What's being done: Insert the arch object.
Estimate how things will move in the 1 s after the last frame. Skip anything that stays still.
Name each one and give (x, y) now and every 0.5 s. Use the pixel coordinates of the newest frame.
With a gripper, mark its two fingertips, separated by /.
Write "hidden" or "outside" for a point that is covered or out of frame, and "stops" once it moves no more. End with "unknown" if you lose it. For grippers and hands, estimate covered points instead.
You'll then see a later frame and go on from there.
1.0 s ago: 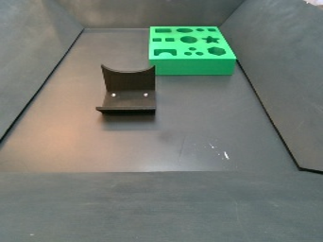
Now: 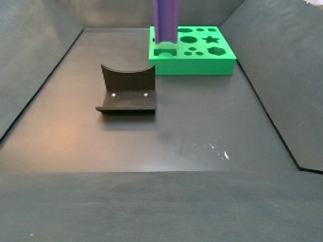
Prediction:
purple arch peg: (166, 15) (166, 25) (163, 28)
robot gripper: outside (151, 5)/(180, 4) (148, 16)/(177, 15)

